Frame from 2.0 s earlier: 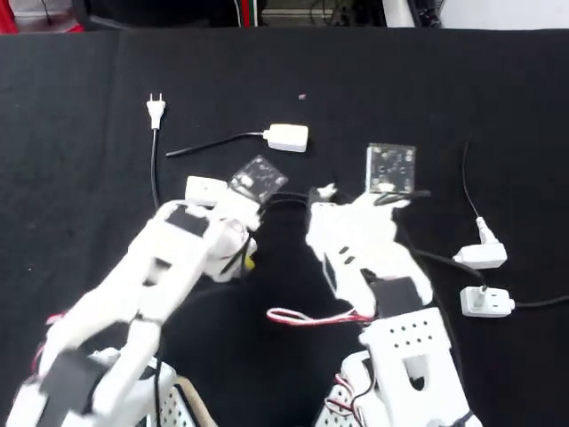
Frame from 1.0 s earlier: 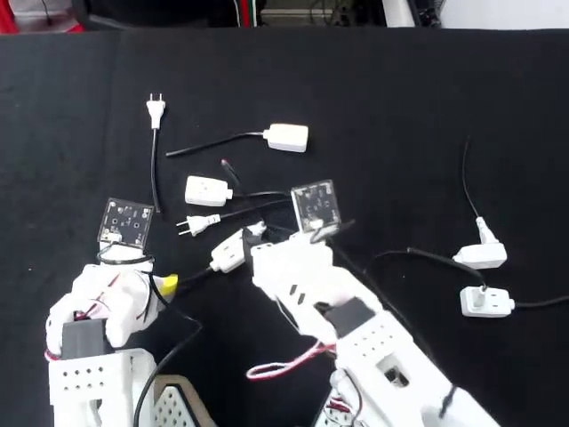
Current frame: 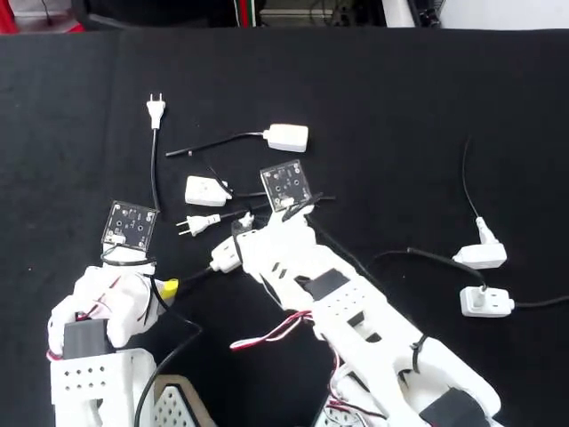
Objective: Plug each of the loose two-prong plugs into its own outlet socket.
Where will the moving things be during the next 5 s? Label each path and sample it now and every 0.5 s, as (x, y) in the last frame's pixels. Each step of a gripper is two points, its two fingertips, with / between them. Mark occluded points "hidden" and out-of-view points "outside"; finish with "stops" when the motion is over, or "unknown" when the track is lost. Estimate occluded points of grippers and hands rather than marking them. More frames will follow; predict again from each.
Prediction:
white outlet socket with black cord: (233, 251) (233, 251) (233, 251) (233, 252) (233, 253) (232, 254) (232, 252) (233, 250) (233, 250) (233, 251) (224, 258)
white two-prong plug with black cord: (246, 223) (249, 230) (248, 229) (244, 223) (245, 226) (246, 229) (246, 242) (245, 254) (244, 255) (246, 252) (249, 247)
right gripper: (237, 228)/(254, 223) (240, 234)/(257, 229) (239, 233)/(256, 228) (236, 230)/(253, 223) (237, 233)/(254, 226) (238, 236)/(255, 229) (241, 248)/(255, 238) (243, 260)/(255, 248) (242, 261)/(254, 249) (244, 258)/(254, 245) (247, 254)/(256, 242)

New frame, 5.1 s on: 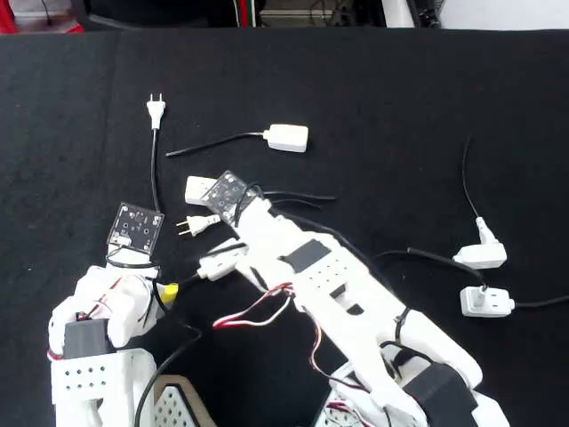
right gripper: (247, 254)/(257, 241) (249, 252)/(259, 239) (248, 253)/(258, 240) (246, 254)/(256, 241) (244, 251)/(255, 238) (249, 243)/(260, 231) (253, 215)/(267, 205) (226, 236)/(240, 226) (228, 244)/(242, 234) stops

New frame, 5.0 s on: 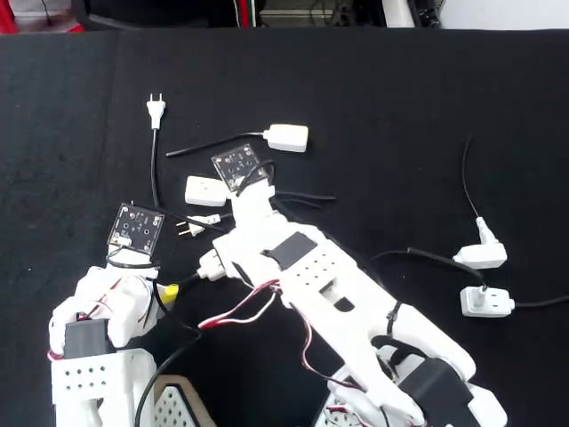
white outlet socket with black cord: (221, 260) (221, 260) (214, 268) (224, 269) (305, 245) (369, 225) hidden hidden hidden hidden (447, 230)
white two-prong plug with black cord: hidden hidden hidden hidden hidden (388, 210) hidden hidden hidden hidden (468, 222)
left gripper: (178, 286)/(155, 286) (178, 286)/(155, 286) (178, 286)/(155, 286) (178, 286)/(155, 286) (178, 286)/(155, 286) (178, 286)/(155, 286) (178, 286)/(155, 286) (178, 286)/(155, 286) (176, 275)/(152, 278) (169, 221)/(136, 235) (183, 184)/(148, 206)
right gripper: (229, 246)/(243, 236) (231, 247)/(245, 238) (222, 255)/(236, 245) (231, 257)/(245, 247) (315, 234)/(330, 226) (383, 213)/(402, 207) (393, 202)/(420, 198) (403, 191)/(439, 189) (397, 189)/(438, 188) (329, 225)/(358, 215) (289, 252)/(311, 237)

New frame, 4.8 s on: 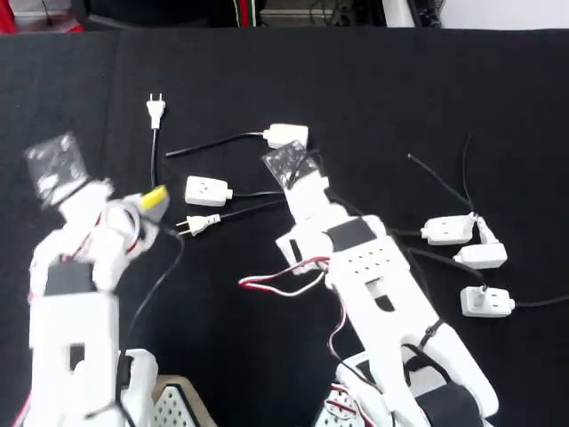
white outlet socket with black cord: (207, 191) (207, 191) (204, 192) (201, 193) (197, 194) (196, 250) (191, 290) (188, 292) hidden hidden hidden
white two-prong plug with black cord: (200, 224) (200, 224) (200, 227) (200, 232) (200, 236) hidden hidden hidden (200, 236) hidden hidden
left gripper: (164, 189)/(127, 210) (210, 176)/(180, 201) (220, 173)/(194, 192) (221, 173)/(198, 182) (222, 173)/(202, 173) (217, 247)/(203, 234) (211, 297)/(200, 280) (214, 297)/(197, 283) (217, 308)/(200, 295) (214, 296)/(195, 283) (199, 292)/(186, 281)
right gripper: (288, 246)/(310, 231) (290, 261)/(312, 245) (292, 261)/(314, 246) (295, 258)/(317, 242) (298, 254)/(320, 239) (298, 255)/(320, 240) (301, 254)/(322, 239) stops

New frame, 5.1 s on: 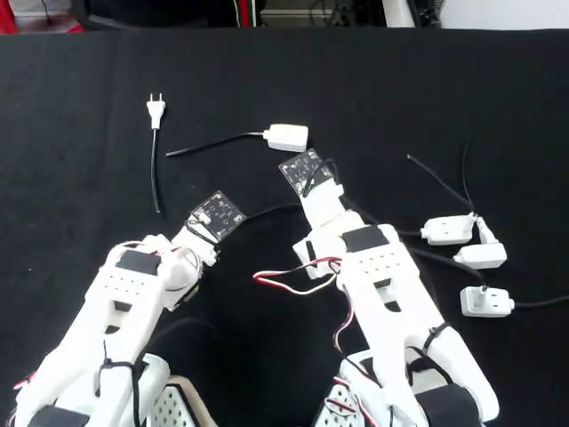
left gripper: (196, 293)/(184, 281) (215, 303)/(198, 286) (223, 303)/(201, 285) (222, 302)/(202, 286) (220, 301)/(203, 287) (216, 279)/(201, 269) (213, 279)/(193, 267) (213, 289)/(186, 273) (212, 293)/(191, 279) (214, 306)/(198, 292) (217, 299)/(188, 288)

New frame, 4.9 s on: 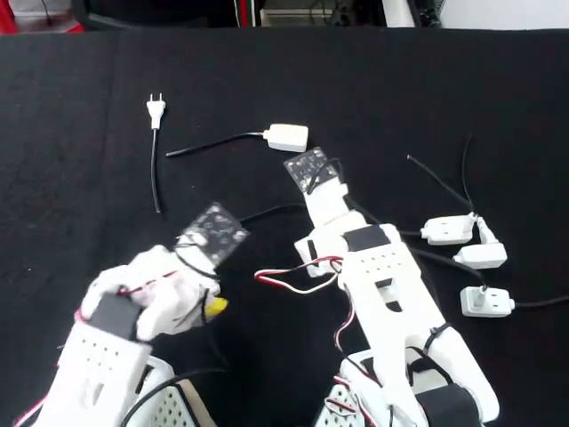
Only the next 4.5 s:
white two-prong plug with black cord: hidden (200, 236) (215, 244) (230, 252) (264, 248) (285, 242) (285, 242) (285, 242) (284, 251) hidden
left gripper: (226, 304)/(197, 288) (182, 279)/(151, 285) (181, 281)/(151, 285) (180, 282)/(151, 286) (180, 283)/(151, 287) (181, 287)/(154, 288) (185, 296)/(160, 292) (183, 302)/(162, 296) stops
right gripper: (304, 252)/(325, 237) (260, 224)/(286, 222) (254, 217)/(276, 216) (248, 210)/(265, 210) (263, 199)/(277, 196) (272, 217)/(286, 209) (277, 233)/(293, 224) (277, 236)/(294, 229) (271, 244)/(288, 236) (265, 247)/(282, 238)

